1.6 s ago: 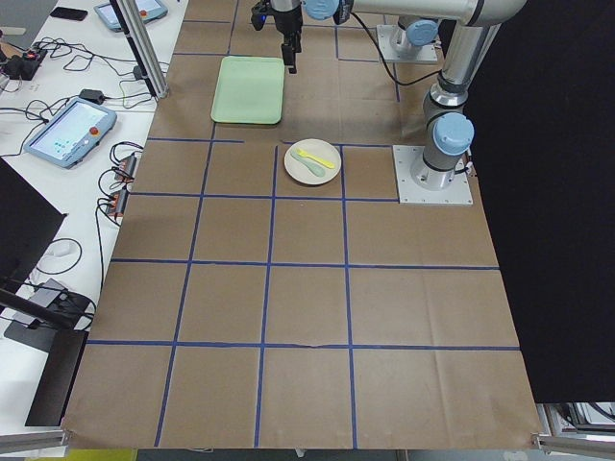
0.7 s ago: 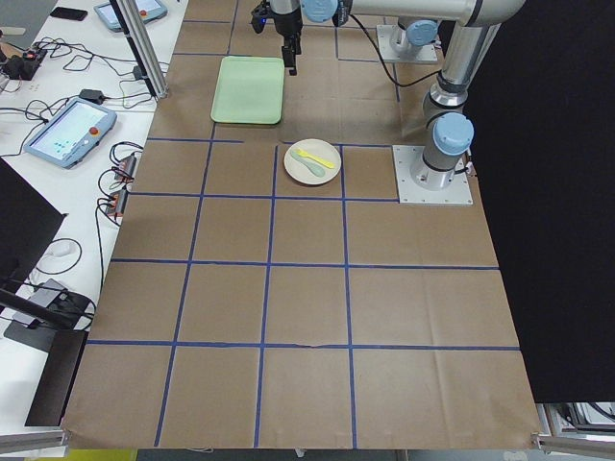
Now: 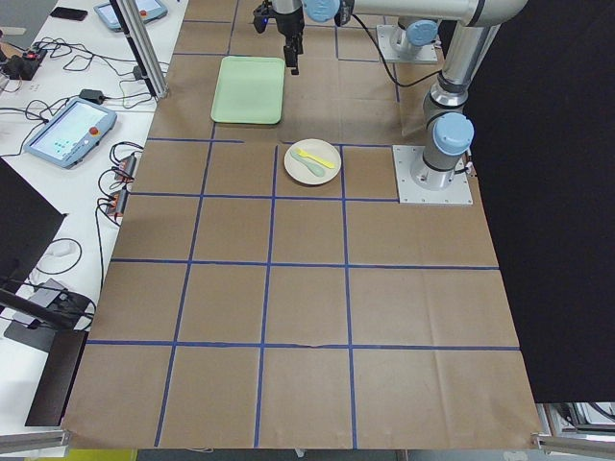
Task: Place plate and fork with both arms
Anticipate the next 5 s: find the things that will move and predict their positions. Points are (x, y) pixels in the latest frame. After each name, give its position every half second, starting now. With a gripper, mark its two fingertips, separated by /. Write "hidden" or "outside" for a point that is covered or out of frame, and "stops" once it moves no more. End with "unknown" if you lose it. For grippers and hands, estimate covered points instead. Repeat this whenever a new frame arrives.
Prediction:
round white plate: (312, 161) (312, 161) (312, 161) (312, 161) (312, 161) (312, 161) (311, 157) (309, 149) (306, 140) (292, 104) (270, 96)
pale green spoon: (308, 164) (308, 164) (308, 164) (308, 164) hidden hidden hidden hidden (304, 145) hidden hidden
robot's left gripper: (296, 75)/(300, 56) (300, 81)/(304, 62) (295, 121)/(305, 101) (299, 161)/(312, 140) (295, 179)/(308, 158) (294, 184)/(306, 164) (297, 184)/(305, 170) (299, 177)/(300, 177) (291, 157)/(291, 156) (277, 119)/(277, 118) (257, 104)/(258, 103)

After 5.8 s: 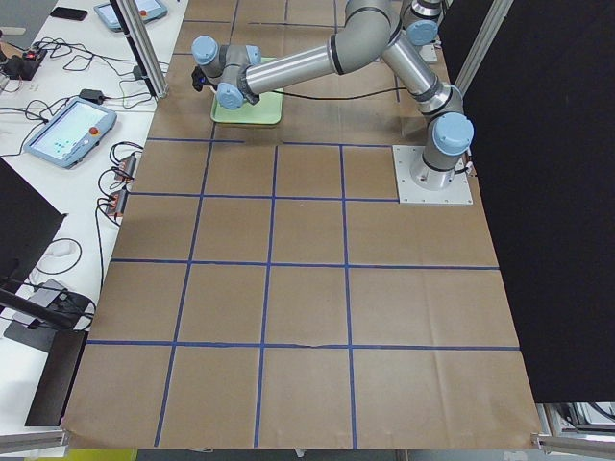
robot's left gripper: (233, 102)/(233, 101) (239, 109)/(240, 94) (263, 93)/(265, 72) (298, 65)/(300, 45) (308, 56)/(309, 37) (306, 61)/(307, 41) (306, 66)/(307, 47) (304, 69)/(305, 50) stops
robot's right gripper: outside outside outside outside outside (262, 19)/(263, 5) (239, 47)/(241, 33) (229, 67)/(232, 54) (231, 79)/(232, 70) (236, 87)/(237, 78) (238, 88)/(239, 81)

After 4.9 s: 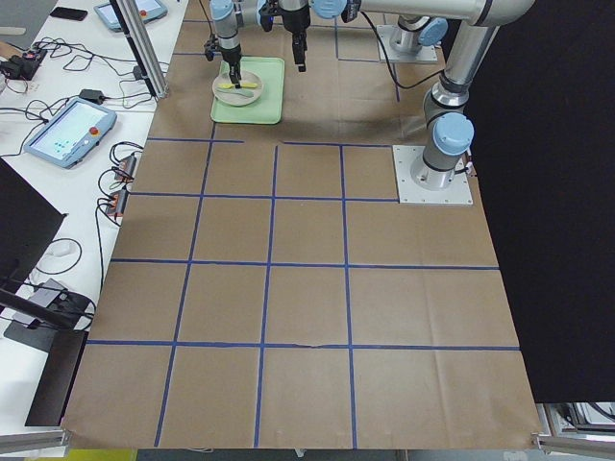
yellow plastic fork: (237, 85) (237, 83) (237, 81) (235, 70) (239, 67) (242, 63) stops
robot's right gripper: (238, 88)/(239, 81) (238, 86)/(238, 83) (237, 84)/(237, 82) (236, 68)/(237, 66) (240, 49)/(240, 48) (244, 57)/(244, 57) (243, 58)/(243, 58) (246, 43)/(247, 33) (266, 10)/outside outside outside

